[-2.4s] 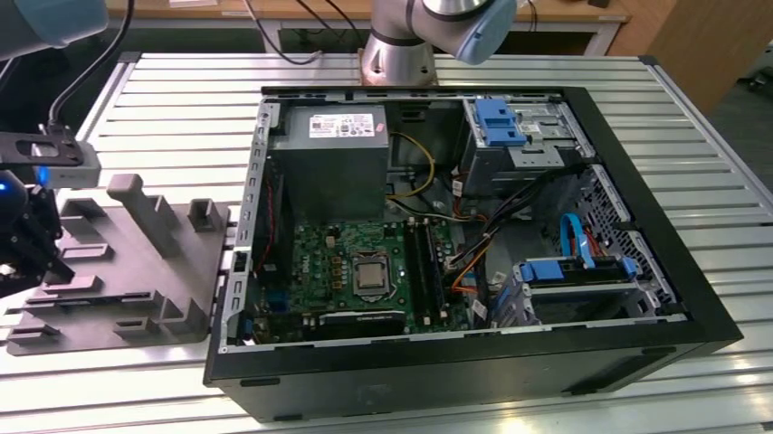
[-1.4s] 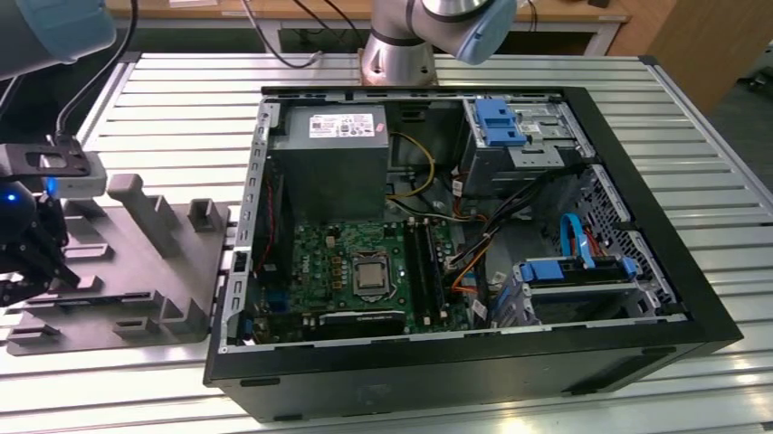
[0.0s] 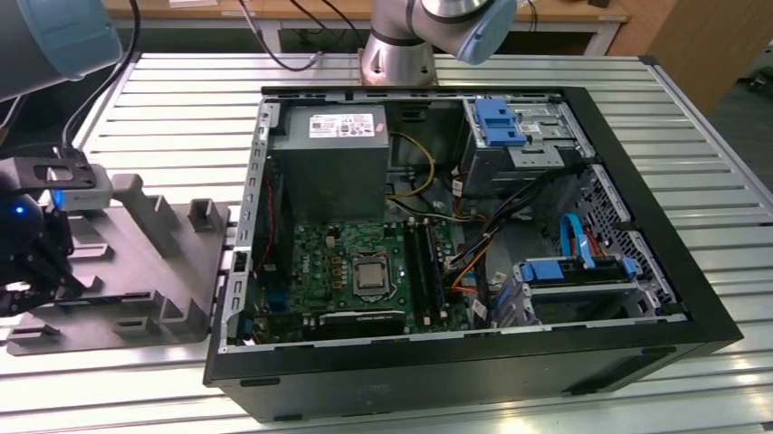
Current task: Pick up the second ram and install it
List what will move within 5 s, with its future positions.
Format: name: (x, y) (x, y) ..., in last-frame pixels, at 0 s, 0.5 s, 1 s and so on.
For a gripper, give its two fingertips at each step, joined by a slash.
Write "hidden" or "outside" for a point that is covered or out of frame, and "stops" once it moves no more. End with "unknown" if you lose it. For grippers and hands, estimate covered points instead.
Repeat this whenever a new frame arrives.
gripper: (81, 302)/(80, 302) (82, 304)/(82, 304) (82, 304)/(82, 304) (83, 302)/(82, 306) (85, 296)/(79, 312) (87, 297)/(81, 313) (90, 297)/(85, 314) stops

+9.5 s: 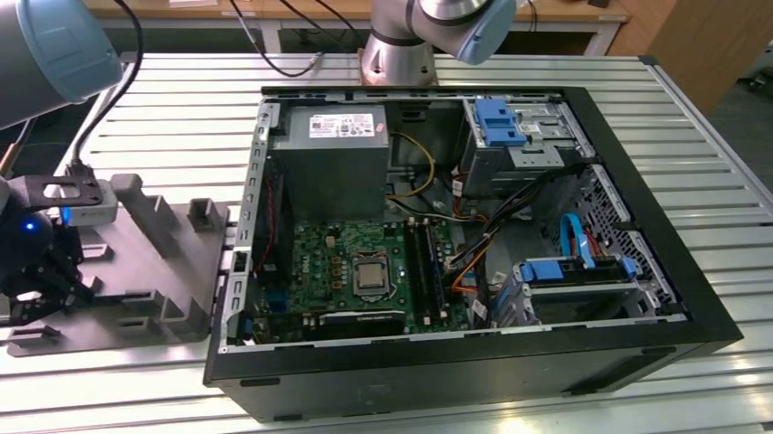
RAM stick: (91, 301) (91, 301) (91, 301) (90, 300) (89, 299) (89, 299) (88, 298) (86, 297) (83, 294) (79, 290) (76, 286)
gripper: (91, 308)/(90, 309) (91, 307)/(90, 308) (91, 306)/(91, 308) (91, 306)/(91, 307) (90, 304)/(89, 306) (90, 304)/(89, 306) (89, 304)/(89, 306) (88, 303)/(87, 304) (84, 300)/(83, 301) (79, 296)/(78, 298) (74, 293)/(73, 294)

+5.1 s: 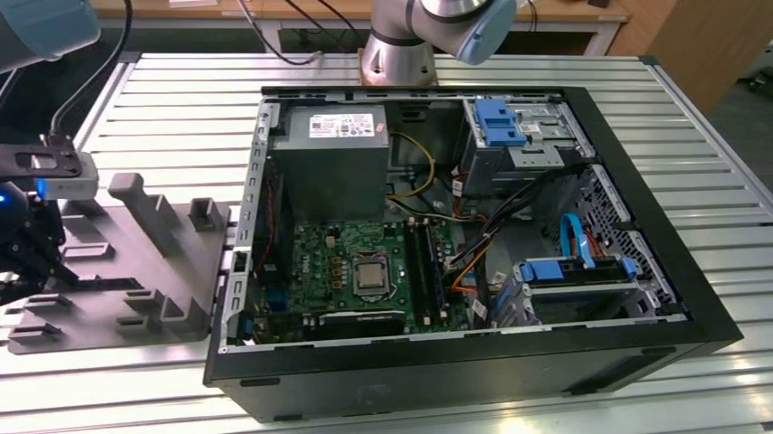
RAM stick: (75, 286) (69, 281) (64, 276) (57, 270) (49, 263) (41, 256) (33, 249) (21, 241) (10, 232) (5, 225) (1, 219)
gripper: (73, 292)/(72, 293) (67, 288)/(66, 289) (60, 283)/(60, 284) (52, 277)/(52, 278) (44, 270)/(43, 272) (34, 263)/(34, 265) (24, 256)/(24, 257) (14, 249)/(14, 250) (3, 240)/(2, 242) outside outside

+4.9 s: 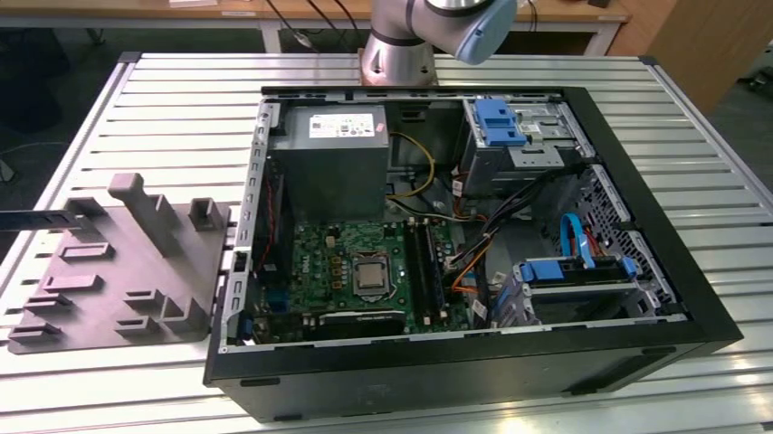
RAM stick: (1, 221) (0, 213) (0, 207) (0, 201) (0, 199) (0, 198) (0, 196) (0, 195) (2, 195) (6, 194) (23, 194)
gripper: outside outside outside outside outside outside outside outside outside outside (9, 203)/(8, 204)

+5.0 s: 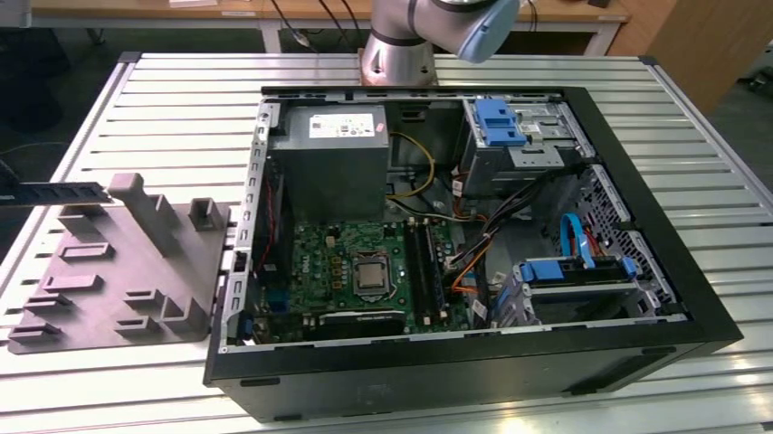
RAM stick: (23, 194) (42, 193) (61, 192) (80, 192) (96, 191) (113, 190) (130, 189) (146, 188) (166, 188) (186, 187) (205, 186)
gripper: (9, 203)/(8, 204) (29, 202)/(28, 203) (49, 201)/(48, 202) (69, 199)/(68, 201) (87, 198)/(86, 199) (104, 197)/(104, 198) (122, 196)/(121, 197) (140, 195)/(139, 196) (159, 194)/(158, 195) (178, 193)/(178, 194) (197, 191)/(197, 193)

